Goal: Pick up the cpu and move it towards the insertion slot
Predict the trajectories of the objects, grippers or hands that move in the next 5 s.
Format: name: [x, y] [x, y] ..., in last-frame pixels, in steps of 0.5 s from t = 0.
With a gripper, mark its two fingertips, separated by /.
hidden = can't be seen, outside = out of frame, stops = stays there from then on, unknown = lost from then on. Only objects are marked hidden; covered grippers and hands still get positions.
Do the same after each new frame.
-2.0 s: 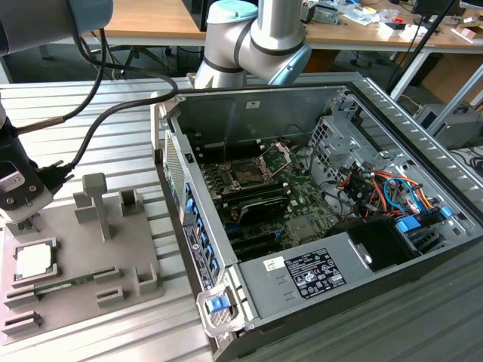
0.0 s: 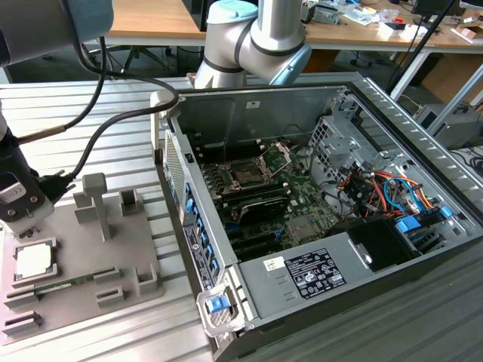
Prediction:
gripper: [29, 233]/[28, 233] [29, 235]/[29, 235] [30, 237]/[29, 237] [30, 239]/[30, 239] [31, 242]/[30, 242] [31, 244]/[31, 244] [32, 245]/[31, 245] [32, 247]/[32, 247] [33, 248]/[32, 248] stops

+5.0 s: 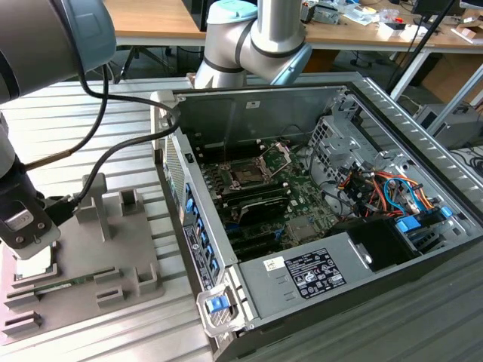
gripper: [34, 250]/[34, 250] [35, 252]/[34, 252] [35, 253]/[34, 253] [36, 255]/[35, 255] [36, 256]/[36, 257] [37, 258]/[36, 258] [37, 259]/[37, 259] stops

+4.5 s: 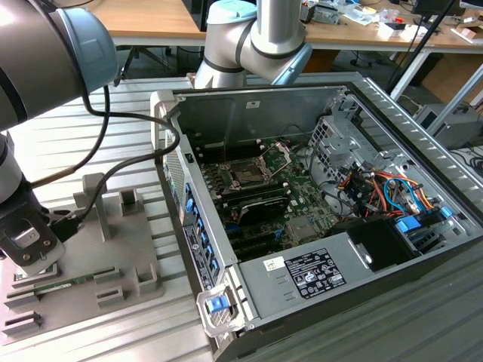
gripper: [39, 261]/[38, 262] [39, 262]/[38, 262] [39, 262]/[38, 262] [40, 262]/[37, 262] [52, 258]/[24, 265] [59, 255]/[15, 266] [60, 256]/[16, 267] stops

